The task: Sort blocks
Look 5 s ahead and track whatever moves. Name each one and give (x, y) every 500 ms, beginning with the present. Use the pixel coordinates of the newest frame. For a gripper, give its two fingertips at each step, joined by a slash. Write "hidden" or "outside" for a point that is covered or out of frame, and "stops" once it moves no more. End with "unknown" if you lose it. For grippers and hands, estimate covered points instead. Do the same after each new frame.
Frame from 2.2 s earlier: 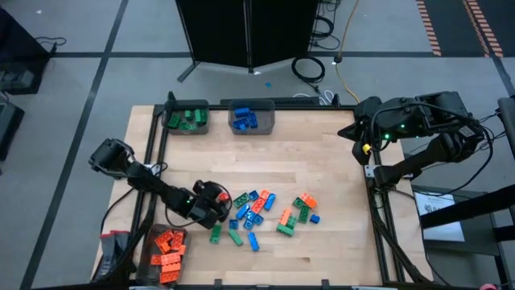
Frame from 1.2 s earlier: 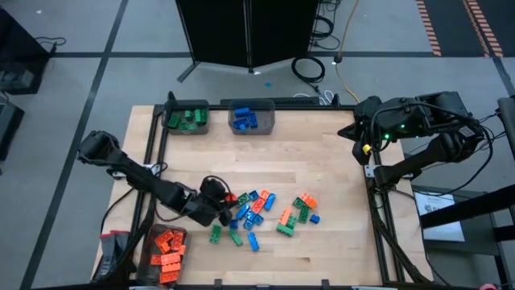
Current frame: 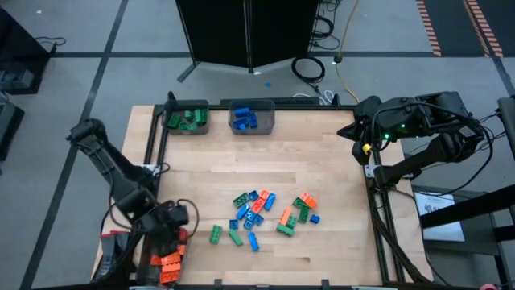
small orange brick: (182, 234) (173, 237) (166, 239) (165, 243) (164, 245) (164, 246) hidden (163, 246) stops
robot's left gripper: (182, 234)/(182, 241) (158, 239)/(159, 246) (156, 240)/(157, 248) (158, 245)/(158, 255) (159, 250)/(159, 259) (160, 244)/(161, 257) (199, 212)/(204, 223) (218, 222)/(225, 229) (212, 227)/(222, 233) (207, 234)/(218, 240) (211, 231)/(220, 237)

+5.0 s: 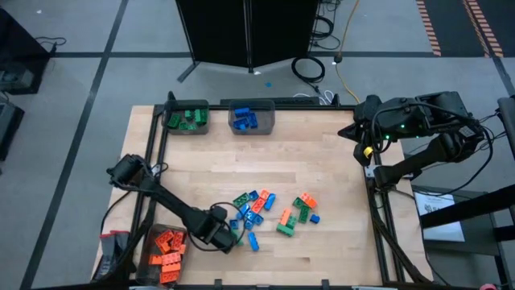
gray bin of green bricks: (186, 118) (186, 118) (186, 118) (186, 118) (186, 118) (186, 118) (186, 118) (186, 118) (186, 118) (186, 118) (196, 121)
robot's left gripper: (211, 231)/(220, 237) (214, 232)/(219, 235) (215, 213)/(220, 217) (219, 159)/(225, 163) (195, 108)/(201, 111) (181, 92)/(187, 92) (186, 102)/(192, 102) (190, 107)/(196, 108) (195, 114)/(201, 114) (191, 116)/(204, 117) (215, 120)/(227, 124)

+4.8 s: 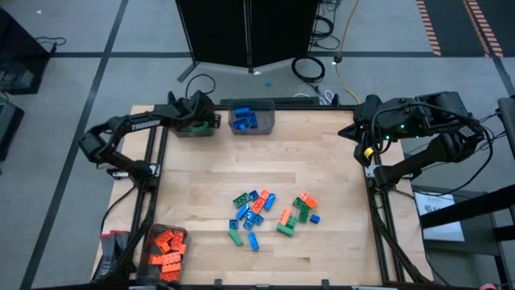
light green brick: (202, 126) hidden (216, 129) stops
gray bin of green bricks: (192, 120) (202, 122) stops
dark green brick: (241, 200) (241, 200) (241, 200) (241, 200) (241, 200) (241, 200) (241, 197) (240, 189) (219, 148) (202, 118) (198, 114)
robot's left gripper: (200, 118)/(213, 120) (223, 125)/(233, 131) (230, 167)/(238, 179) (230, 189)/(237, 202) (232, 193)/(239, 207) (234, 192)/(242, 205) (238, 195)/(241, 200) (235, 188)/(239, 193) (218, 148)/(223, 152) (197, 118)/(203, 120) (192, 114)/(198, 114)

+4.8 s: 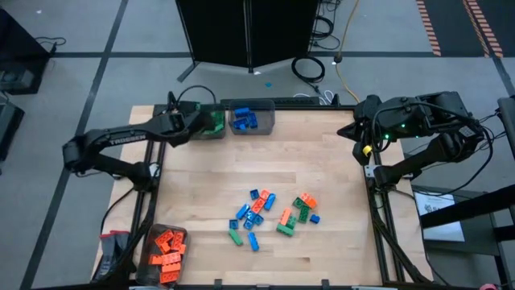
dark green brick: (196, 111) (203, 119) hidden hidden hidden (204, 124) stops
robot's left gripper: (192, 113)/(198, 114) (195, 119)/(201, 120) (199, 121)/(205, 120) (196, 120)/(205, 119) (205, 121)/(216, 122) (238, 143)/(246, 151) (252, 174)/(255, 185) (255, 187)/(258, 199) (252, 188)/(255, 199) (254, 187)/(256, 193) (255, 183)/(257, 189)

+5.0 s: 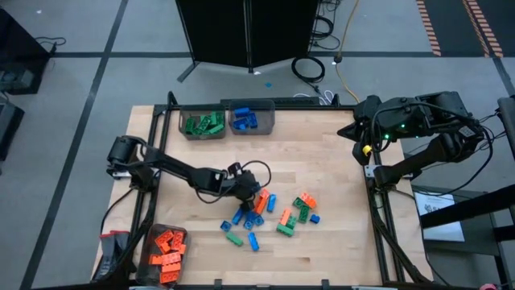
small blue brick: hidden (252, 147) (242, 120) (241, 118) (241, 120) hidden (236, 120) stops
robot's left gripper: (255, 183)/(257, 189) (250, 143)/(255, 148) (236, 114)/(241, 116) (234, 113)/(239, 115) (233, 115)/(240, 118) (237, 114)/(246, 120) (252, 147)/(258, 156) (235, 191)/(244, 199) (232, 202)/(241, 210) (237, 208)/(246, 216) (235, 211)/(244, 218)
robot's right gripper: (337, 133)/(337, 133) (337, 133)/(337, 133) (337, 133)/(337, 133) (338, 133)/(338, 133) (337, 133)/(337, 133) (338, 133)/(338, 133) (337, 133)/(337, 133) (336, 132)/(336, 132) (328, 136)/(328, 136) (329, 139)/(329, 139) (330, 140)/(330, 140)

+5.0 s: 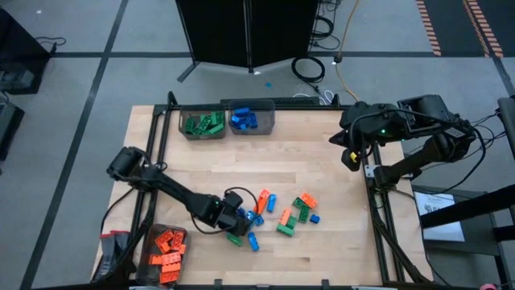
long blue brick: (239, 215) (242, 181) (245, 147) (248, 114) (258, 110) (264, 116) stops
robot's left gripper: (235, 211)/(244, 218) (236, 214)/(239, 217) (241, 179)/(243, 181) (249, 116)/(252, 117) (259, 111)/(262, 111) (265, 118)/(268, 118) (263, 116)/(272, 119) (275, 142)/(280, 153) (278, 188)/(278, 201) (271, 195)/(275, 206) (269, 196)/(275, 206)

